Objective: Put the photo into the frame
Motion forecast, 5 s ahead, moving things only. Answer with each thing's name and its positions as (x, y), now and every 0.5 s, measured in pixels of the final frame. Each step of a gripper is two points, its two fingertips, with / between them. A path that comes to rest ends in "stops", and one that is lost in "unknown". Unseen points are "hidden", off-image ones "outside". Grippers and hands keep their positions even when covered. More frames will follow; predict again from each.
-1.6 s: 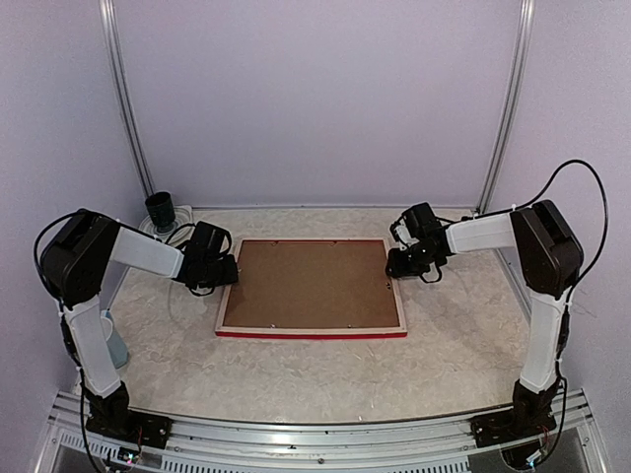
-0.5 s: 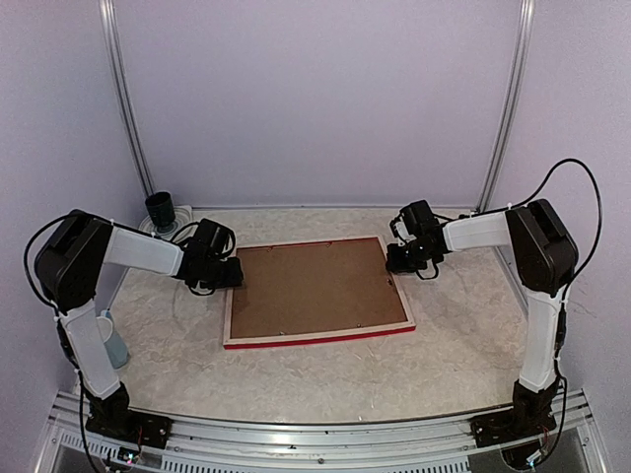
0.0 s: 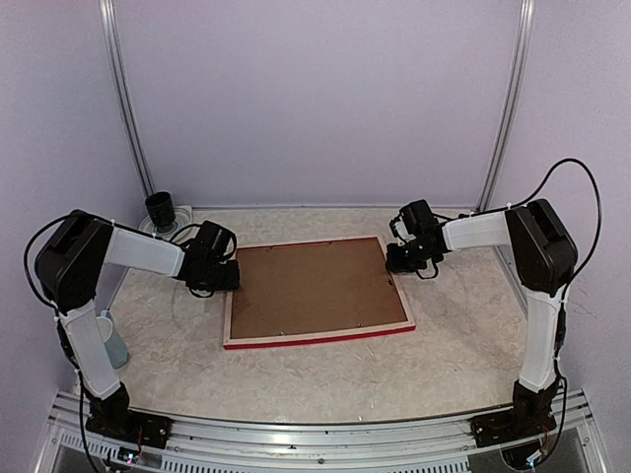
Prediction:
robot's right gripper: (387, 267)/(391, 267) (387, 267)/(391, 267) (385, 268)/(392, 268) (385, 272)/(397, 271) (388, 276)/(397, 275) stops

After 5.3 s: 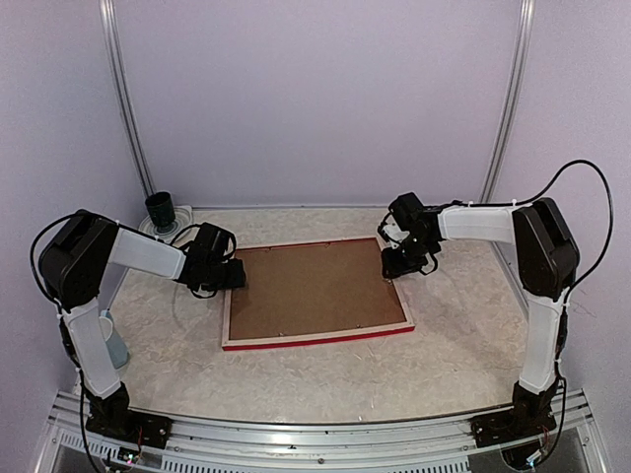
robot's left gripper: (225, 280)/(244, 277) (225, 280)/(244, 277) (225, 280)/(244, 277) (225, 280)/(244, 277) (225, 279)/(244, 277) (225, 279)/(244, 276) (225, 279)/(244, 277) (226, 279)/(244, 276) (226, 278)/(244, 276) (226, 279)/(244, 276) (220, 255)/(255, 253)
robot's right gripper: (384, 276)/(395, 273) (384, 280)/(396, 276) (386, 280)/(401, 275) (387, 281)/(398, 277) (389, 281)/(396, 278) (389, 286)/(399, 279) (392, 282)/(398, 278) (387, 281)/(396, 275) (389, 280)/(394, 276) (387, 280)/(396, 275) (385, 283)/(414, 268)

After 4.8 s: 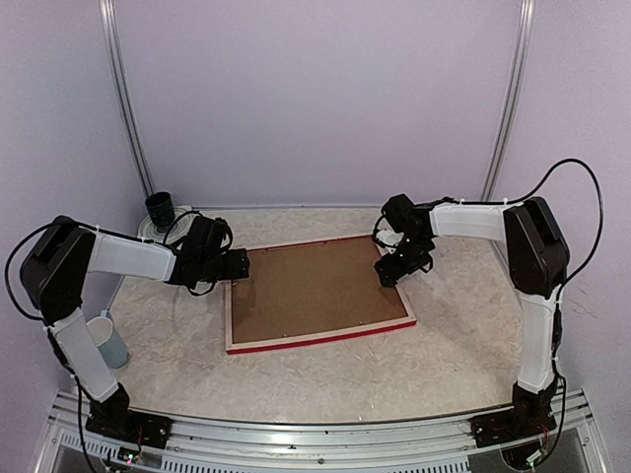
robot's left gripper: (219, 266)/(248, 264) (255, 258)/(290, 267) (332, 281)/(353, 316) (337, 317)/(346, 342) (337, 328)/(341, 341) (340, 332)/(342, 337) (337, 334)/(339, 339) (337, 333)/(338, 338) (335, 330)/(337, 336) (333, 327)/(335, 333) (334, 296)/(345, 326)
robot's right gripper: (383, 284)/(407, 270) (399, 268)/(430, 261) (407, 273)/(437, 271) (414, 263)/(443, 264) (413, 263)/(442, 264) (410, 268)/(436, 271) (399, 283)/(419, 292) (393, 292)/(406, 305) (396, 299)/(399, 310) (398, 299)/(398, 304) (398, 294)/(399, 299)

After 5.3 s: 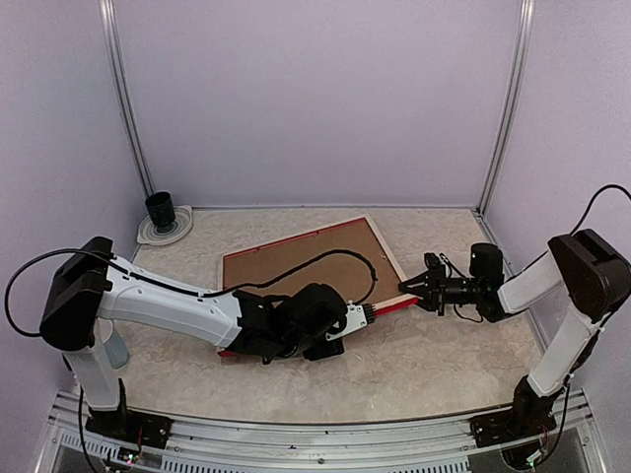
red picture frame with cat photo: (309, 278) (309, 275) (309, 273) (309, 268) (305, 252) (300, 234) (297, 221) (288, 208) (265, 187) (255, 182) (250, 182)
robot's left gripper: (329, 306)/(338, 338) (317, 304)/(323, 326) (315, 308)/(317, 316) (316, 300)/(318, 308) (318, 274)/(322, 283) (321, 223)/(327, 232) (317, 214)/(323, 222) (304, 196)/(311, 203) (266, 155)/(275, 159) (254, 142)/(263, 144) (235, 134)/(244, 134)
robot's right gripper: (399, 287)/(400, 293) (399, 282)/(400, 287) (398, 279)/(398, 285) (399, 256)/(400, 281) (420, 234)/(435, 253) (450, 248)/(479, 253) (442, 255)/(470, 258) (442, 256)/(470, 260) (440, 258)/(468, 262) stops

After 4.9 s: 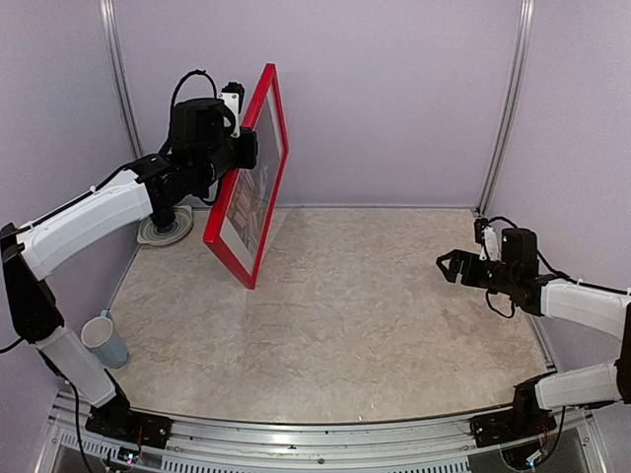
red picture frame with cat photo: (249, 179) (251, 190) (257, 208) (268, 235) (275, 259) (285, 270) (298, 276) (312, 282) (322, 286) (322, 289) (322, 295)
robot's left gripper: (241, 134)/(250, 135) (226, 135)/(235, 134) (223, 165)/(230, 162) (223, 190)/(228, 186) (224, 220)/(228, 215) (230, 238)/(234, 232) (238, 247)/(241, 241) (257, 258)/(260, 253) (266, 263)/(269, 258) (264, 270)/(268, 262) (264, 292)/(273, 282)
robot's right gripper: (438, 260)/(465, 266) (436, 263)/(462, 269) (433, 265)/(459, 272) (430, 269)/(455, 276) (425, 269)/(450, 277) (414, 276)/(439, 283) (394, 282)/(416, 291) (387, 287)/(408, 297) (376, 289)/(394, 300) (372, 284)/(389, 296) (371, 282)/(389, 293)

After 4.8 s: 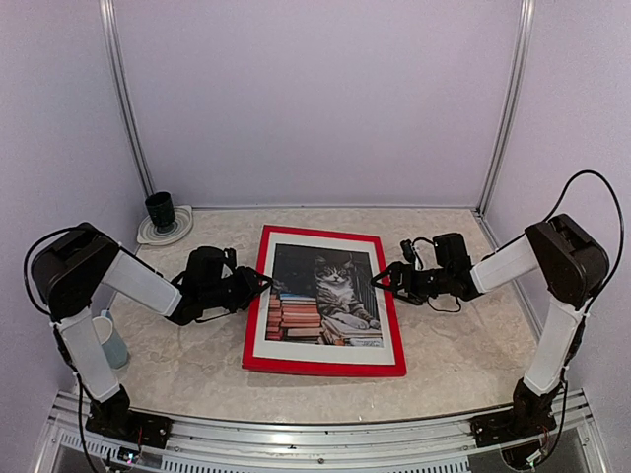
robot's left gripper: (264, 290)/(272, 281) (264, 299)/(277, 286) (265, 288)/(282, 274) (263, 287)/(286, 269) (245, 288)/(270, 270) (213, 258)/(243, 244) (171, 229)/(204, 221) (133, 246)/(166, 238) (125, 247)/(158, 239) (125, 249)/(158, 241) (118, 253)/(150, 243)
robot's right gripper: (371, 282)/(389, 293) (369, 283)/(388, 293) (367, 275)/(387, 285) (369, 271)/(390, 281) (382, 265)/(405, 274) (408, 239)/(437, 240) (448, 228)/(482, 222) (469, 237)/(503, 233) (467, 247)/(499, 243) (465, 257)/(497, 251) (478, 254)/(512, 249)

